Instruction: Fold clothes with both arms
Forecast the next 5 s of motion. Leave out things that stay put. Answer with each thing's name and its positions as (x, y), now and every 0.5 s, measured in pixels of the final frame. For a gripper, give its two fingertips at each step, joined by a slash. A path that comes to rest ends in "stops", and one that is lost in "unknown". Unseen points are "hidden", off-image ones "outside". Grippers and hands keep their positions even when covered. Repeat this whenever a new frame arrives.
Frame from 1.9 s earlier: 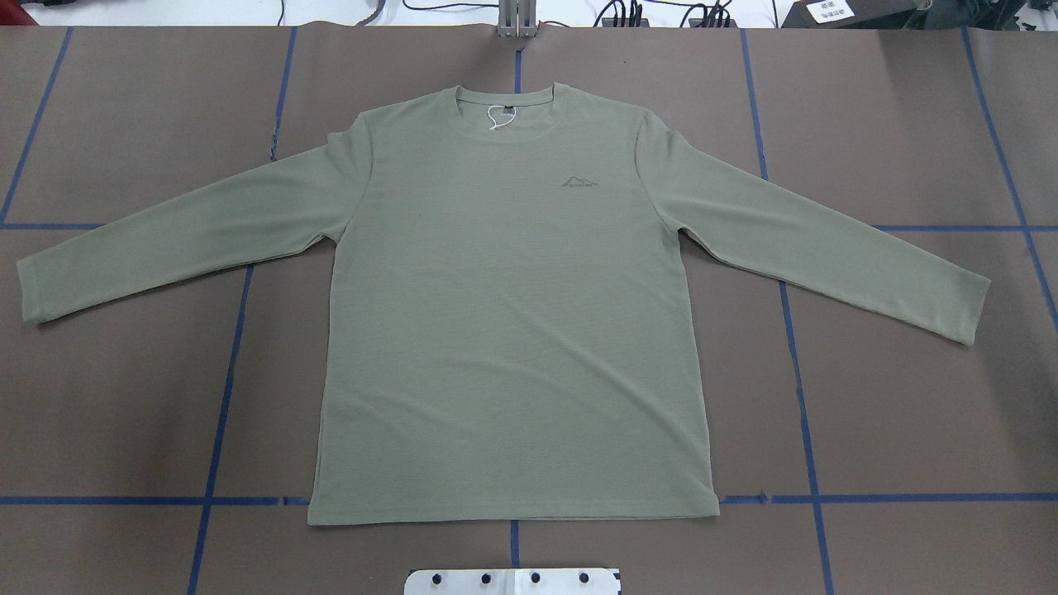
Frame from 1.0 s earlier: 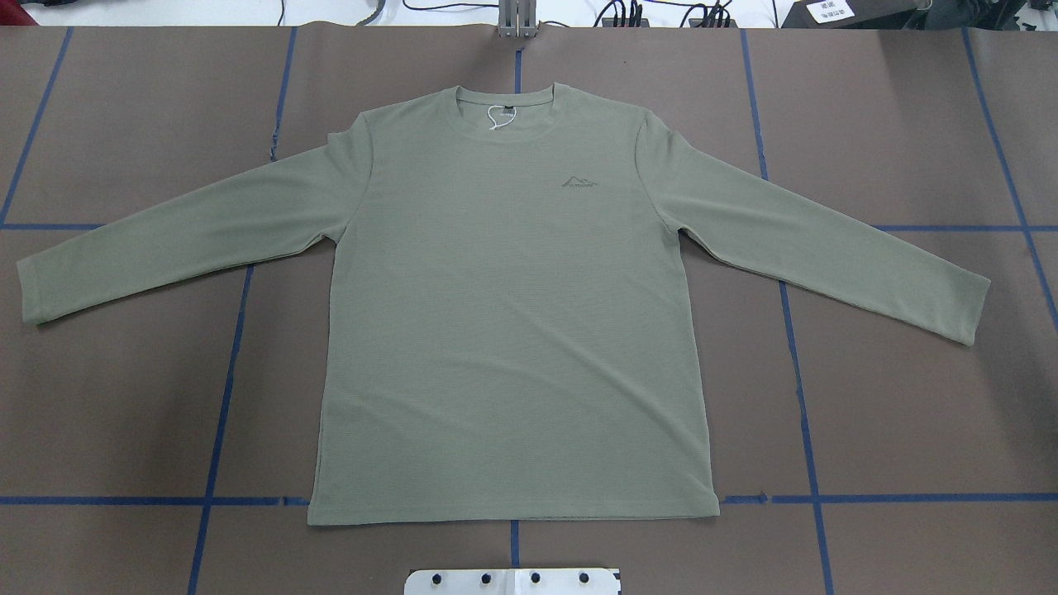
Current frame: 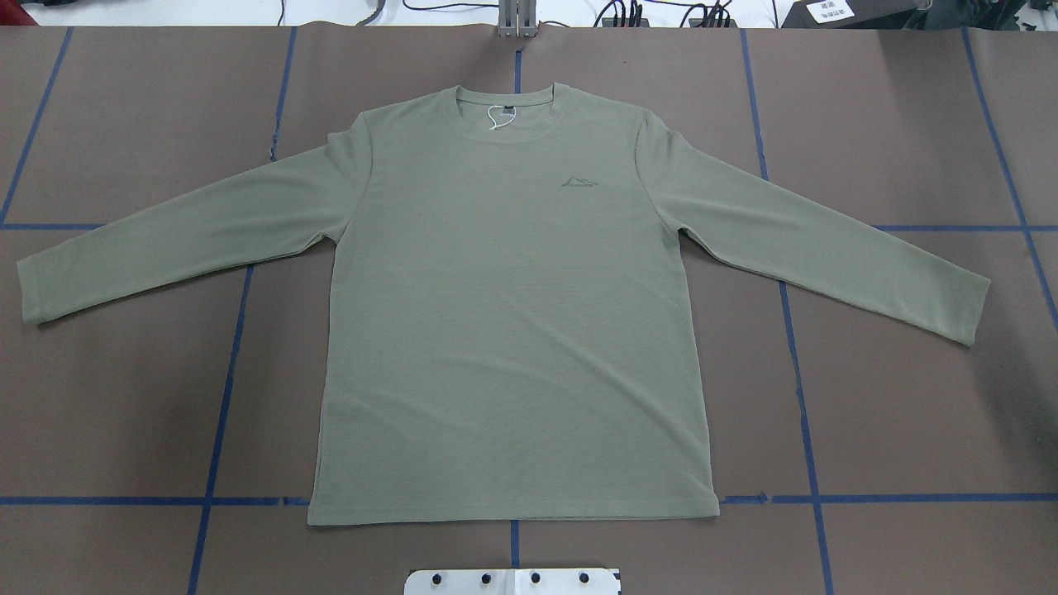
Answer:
robot's right gripper: outside (1036, 261)/outside (993, 280)/(1044, 274) (963, 283)/(1015, 274) (952, 282)/(1004, 273) (953, 286)/(1005, 277) (953, 290)/(1004, 281) (955, 294)/(1005, 286) (960, 295)/(980, 292) (964, 293)/(966, 293) (948, 282)/(950, 282)

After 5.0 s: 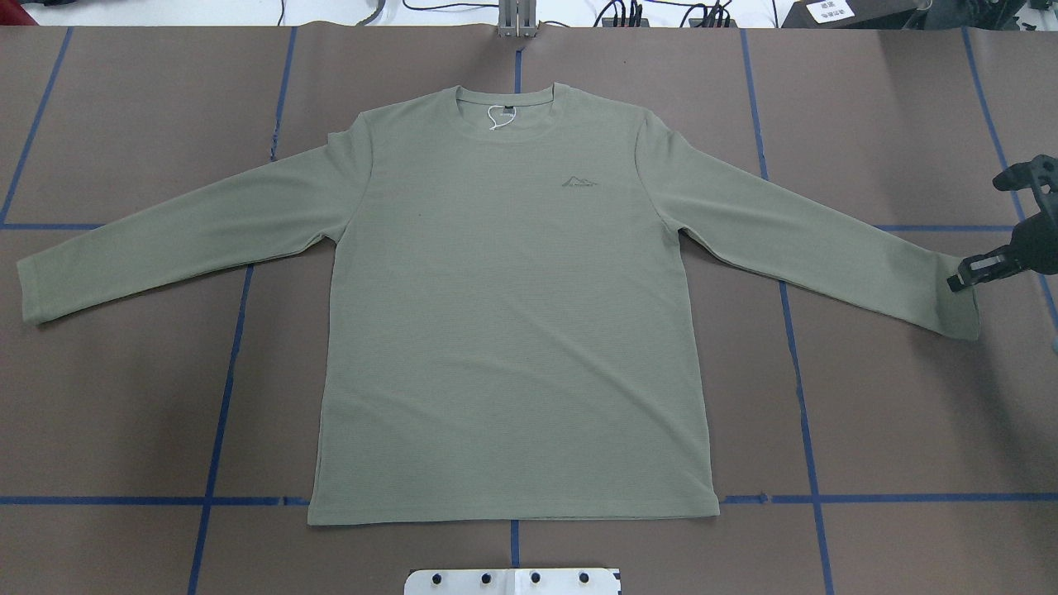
green long-sleeve shirt: (508, 299) (502, 299) (497, 299) (487, 300) (480, 301) stops
robot's right gripper: (951, 285)/(953, 285) (893, 245)/(894, 245) (761, 213)/(762, 213) (635, 147)/(636, 147) (501, 146)/(503, 146) (417, 191)/(418, 190) (400, 215)/(401, 215) (382, 203)/(384, 203) (367, 199)/(380, 196) (333, 196)/(392, 187) (371, 207)/(437, 204)

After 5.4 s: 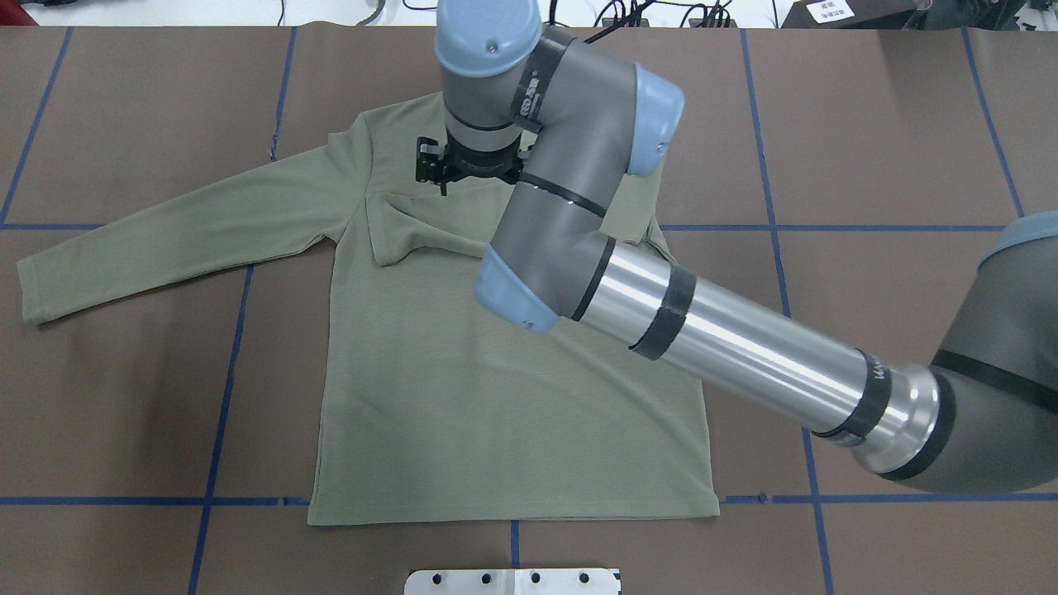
robot's left gripper: outside outside/(16, 239) outside/(55, 262) outside/(54, 271) outside/(53, 273) outside/(53, 273) outside/(51, 274) outside/(50, 274) (5, 279)/(47, 275) stops
robot's right gripper: (447, 191)/(515, 194) (567, 180)/(636, 185) (638, 188)/(708, 183) (659, 197)/(730, 191) stops

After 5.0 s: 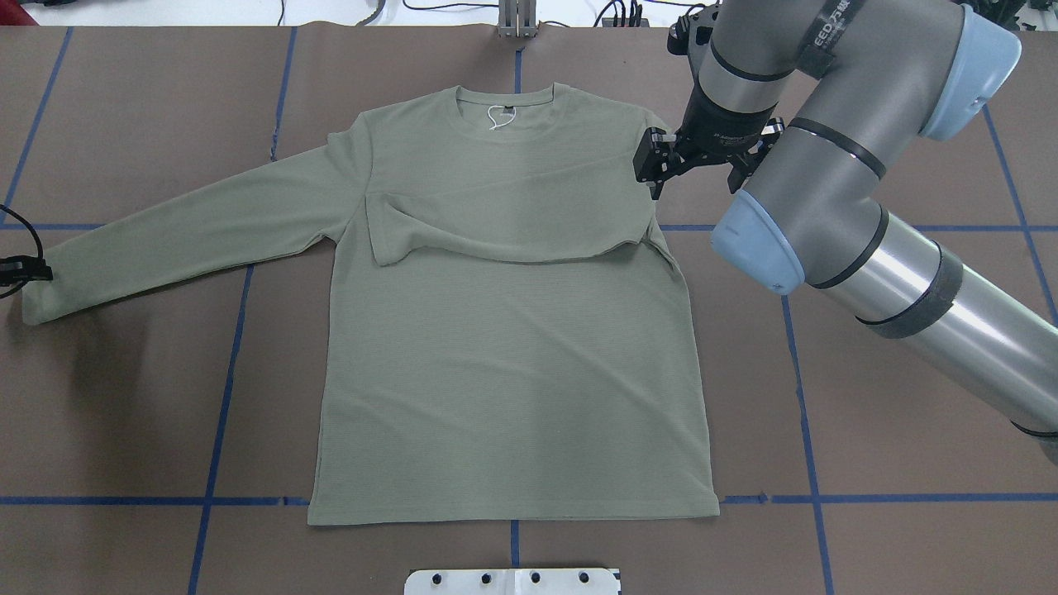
green long-sleeve shirt: (474, 304) (474, 304) (474, 304) (474, 304) (475, 304) (478, 304) (485, 305) (495, 307) (505, 309) (511, 312) (512, 314)
robot's left gripper: (7, 280)/(48, 275) (8, 280)/(49, 275) (8, 281)/(48, 276) (22, 280)/(40, 277) (35, 278)/(38, 277) (67, 274)/(70, 274) (154, 239)/(157, 238) (297, 182)/(300, 181) (430, 130)/(433, 127) (561, 169)/(564, 166) (606, 205)/(608, 203)
robot's right gripper: (656, 195)/(727, 189) (658, 194)/(729, 187) (659, 192)/(730, 186) (659, 190)/(731, 184) (663, 185)/(735, 179) (689, 194)/(762, 189) (748, 223)/(822, 218) (780, 233)/(854, 225) (793, 234)/(867, 226) (810, 234)/(885, 227) (811, 234)/(886, 227)

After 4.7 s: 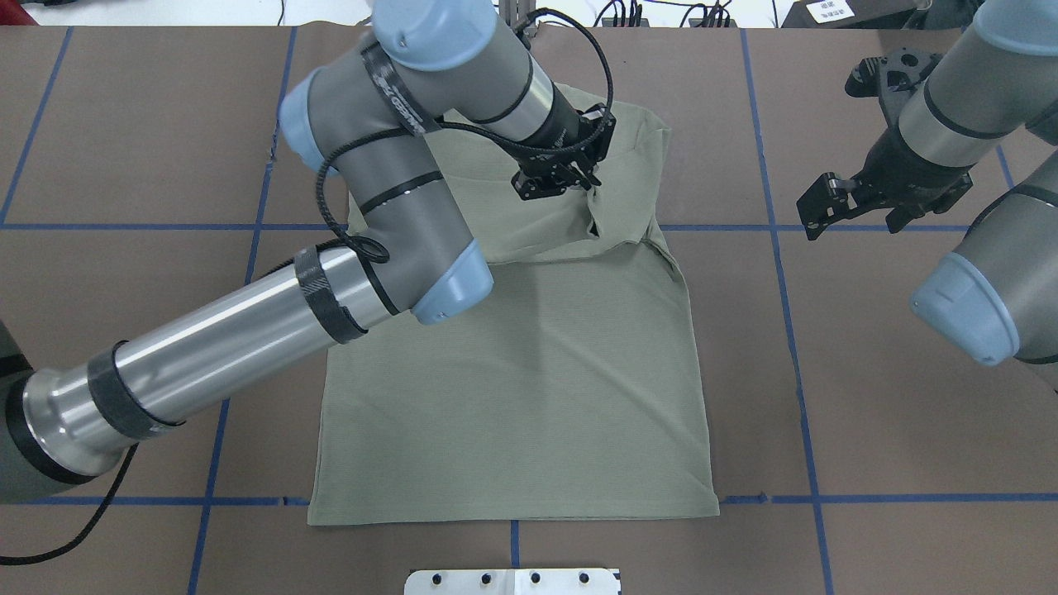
robot's left gripper: (590, 187)/(593, 184) (605, 210)/(608, 207) (626, 224)/(630, 221) (607, 236)/(650, 207) (531, 253)/(584, 224) (428, 274)/(489, 256) (322, 298)/(386, 290) (299, 307)/(365, 300) stops
robot's right gripper: (811, 234)/(885, 227) (811, 235)/(886, 228) (820, 234)/(895, 227) (822, 231)/(897, 226) (816, 236)/(890, 230) (748, 285)/(818, 286) (680, 375)/(749, 373) (654, 461)/(721, 458) (668, 479)/(734, 479) (672, 484)/(738, 486) (676, 489)/(738, 491)

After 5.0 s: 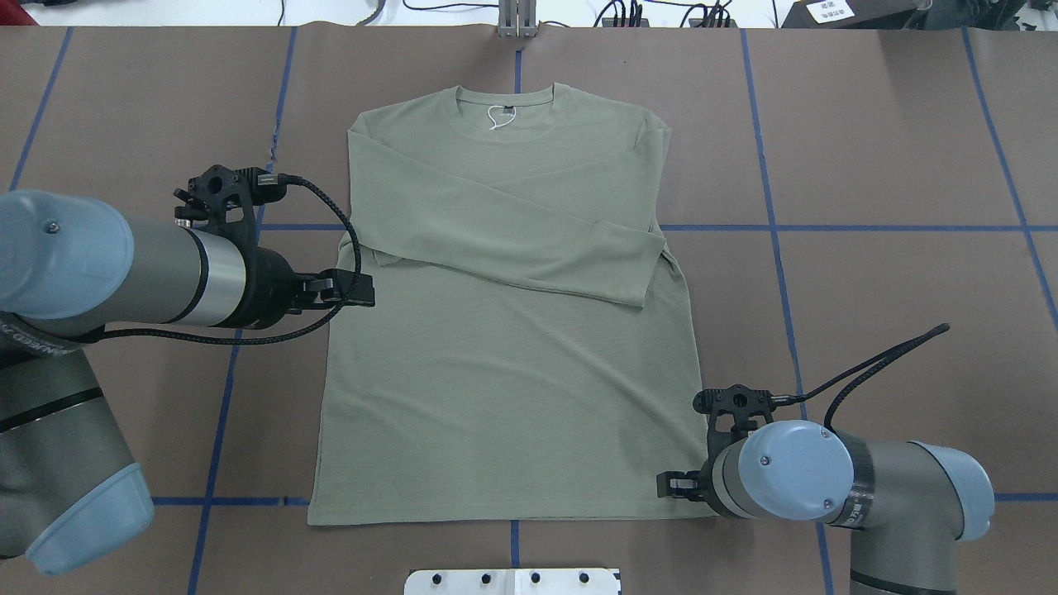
robot's left gripper: (303, 304)/(370, 297) (303, 304)/(370, 297) (304, 304)/(370, 298) (305, 303)/(372, 297) (303, 305)/(369, 299) (299, 397)/(365, 387) (297, 480)/(364, 467) (299, 508)/(362, 494) (299, 509)/(355, 497) (302, 509)/(349, 498) (312, 508)/(343, 501)
robot's right gripper: (676, 489)/(738, 490) (684, 491)/(733, 493) (685, 496)/(729, 497) (696, 499)/(709, 499) (693, 498)/(696, 498) (688, 494)/(691, 494) (683, 487)/(686, 487) (678, 483)/(681, 484) stops

